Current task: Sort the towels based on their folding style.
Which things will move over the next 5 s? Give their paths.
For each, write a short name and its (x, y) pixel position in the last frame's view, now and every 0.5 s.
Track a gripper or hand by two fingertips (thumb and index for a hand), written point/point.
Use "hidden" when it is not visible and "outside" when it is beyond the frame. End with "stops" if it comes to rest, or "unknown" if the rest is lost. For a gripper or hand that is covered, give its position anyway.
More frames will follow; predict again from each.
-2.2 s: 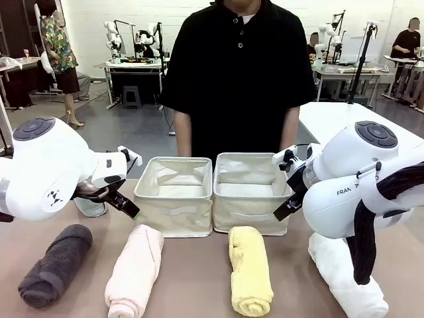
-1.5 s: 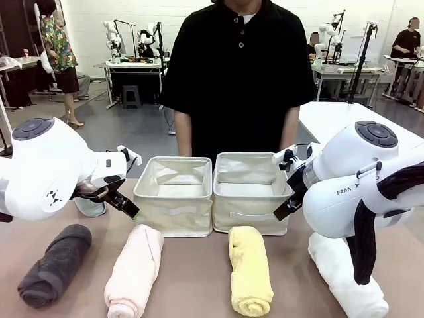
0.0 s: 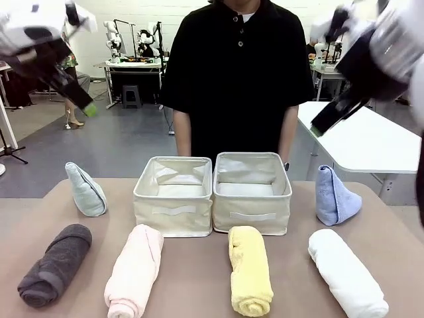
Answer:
dark gray rolled towel: (56, 265) (56, 265) (56, 265) (56, 265) (56, 265) (56, 265) (56, 265) (56, 265) (56, 264) (53, 261) (156, 191)
hand on the left: outside outside outside outside outside outside outside (144, 159)/(134, 172) (84, 247)/(34, 260) (77, 260)/(22, 268) (169, 188)/(143, 202)
robot's left gripper: (93, 116)/(68, 96) (86, 102)/(62, 81) (85, 106)/(63, 86) (41, 102)/(33, 97) outside outside outside outside stops
robot's right gripper: (345, 114)/(311, 136) (363, 89)/(325, 113) (360, 104)/(327, 123) (414, 108)/outside outside outside outside stops

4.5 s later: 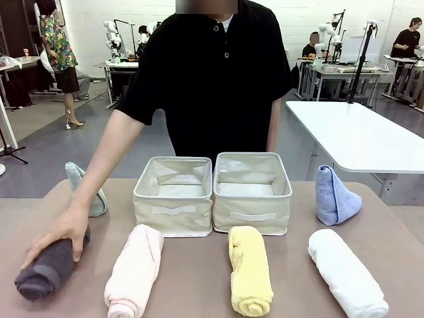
dark gray rolled towel: (53, 261) (156, 191) (226, 158) (246, 183) stops
mint green triangular towel: (87, 191) (87, 191) (87, 191) (87, 191) (87, 191) (87, 191) (87, 191) (87, 191) (87, 191) (87, 192) (60, 178)
hand on the left: (77, 260)/(22, 268) (169, 188)/(143, 202) (236, 157)/(228, 171) (266, 184)/(258, 193) (244, 173)/(238, 179) (216, 149)/(213, 156) outside outside outside outside outside
robot's left gripper: outside outside outside (53, 159)/(26, 149) (73, 163)/(44, 159) (76, 166)/(43, 163) (88, 171)/(52, 175) (96, 175)/(63, 179) (89, 181)/(67, 184) (78, 181)/(73, 182) (68, 174)/(64, 174)

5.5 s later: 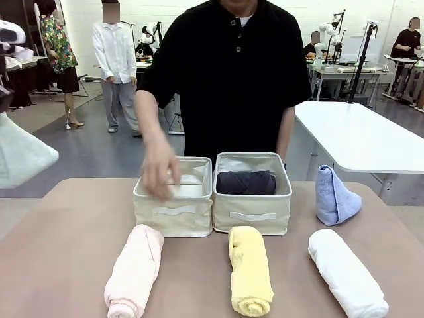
pink rolled towel: (135, 272) (161, 232) (188, 193) (207, 187) (225, 189) (243, 192) (247, 192) stops
mint green triangular towel: (17, 153) (10, 170) (3, 186) (18, 180) (37, 168) (57, 156) (90, 146) (126, 137) (154, 143) (165, 157) (167, 163)
hand on the left: (178, 184)/(166, 199) (185, 176)/(174, 191) (192, 168)/(182, 184) (202, 160)/(194, 173) (214, 151)/(206, 161) (225, 142)/(219, 149) outside outside outside outside outside
robot's left gripper: outside outside outside outside (47, 137)/(41, 137) (46, 135)/(40, 135) (50, 130)/(45, 129) (98, 108)/(99, 105) (136, 119)/(137, 116) (145, 137)/(147, 133) (149, 141)/(150, 138)

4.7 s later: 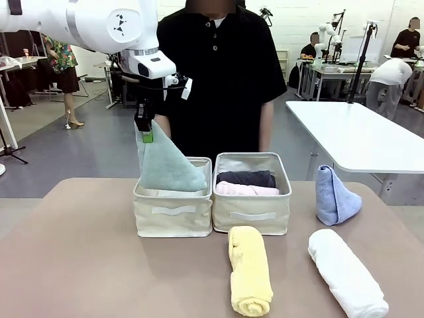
yellow rolled towel: (250, 271) (250, 271) (250, 271) (250, 271) (253, 272) (267, 208) (265, 164) (253, 183) (249, 201) hidden hidden
mint green triangular towel: (166, 162) (167, 164) (174, 172) (171, 187) (168, 191) (167, 192) (167, 194) (167, 193) (165, 190) stops
hand on the right: outside outside (266, 131)/(268, 134) (235, 214)/(252, 235) (236, 247)/(260, 276) (259, 186)/(290, 212) (269, 153)/(271, 167) (255, 172)/(247, 185) (252, 193)/(254, 201) (252, 196)/(256, 204) (257, 145)/(250, 153)
robot's left gripper: (148, 140)/(150, 137) (150, 141)/(151, 138) (158, 150)/(159, 146) (160, 171)/(161, 168) (155, 183)/(156, 180) (155, 185)/(156, 182) (156, 190)/(158, 186) (156, 192)/(159, 185) (155, 191)/(160, 179) (146, 161)/(150, 146) (91, 144)/(94, 128)

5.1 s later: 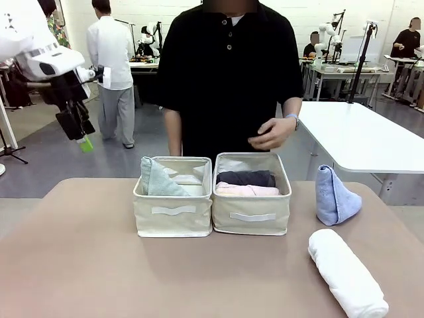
white rolled towel: (347, 275) (347, 275) (347, 275) (347, 275) (347, 275) (347, 275) (347, 275) (347, 275) (347, 275) (339, 257) (296, 180)
hand on the right: (258, 132)/(248, 140) outside outside outside outside outside (270, 152)/(275, 158) (296, 176)/(313, 194) (313, 246)/(361, 262) (312, 241)/(364, 255) (284, 164)/(315, 180)
robot's left gripper: (89, 150)/(92, 134) (90, 150)/(93, 133) (88, 133)/(93, 119) (26, 108)/(37, 97) outside outside stops
robot's right gripper: outside outside outside outside outside outside (376, 158)/(387, 166) outside outside outside outside

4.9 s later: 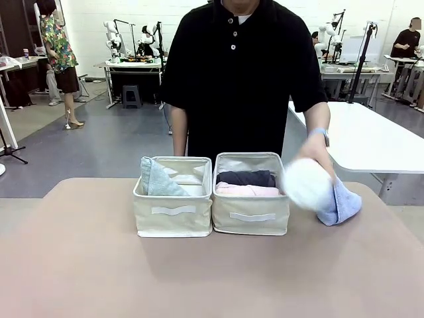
white rolled towel: (308, 184) (249, 165) (251, 174) stops
hand on the right: (291, 166)/(333, 185) (256, 159)/(241, 162) (254, 163)/(243, 172) (248, 146)/(251, 150) outside outside outside outside outside outside outside
robot's right gripper: outside (403, 157)/(414, 168) (358, 181)/(366, 196) (354, 180)/(361, 195) (346, 160)/(354, 182) (343, 133)/(363, 152) (326, 143)/(350, 156) (322, 156)/(345, 168) (322, 152)/(345, 164) (322, 161)/(345, 172) (316, 171)/(339, 180)

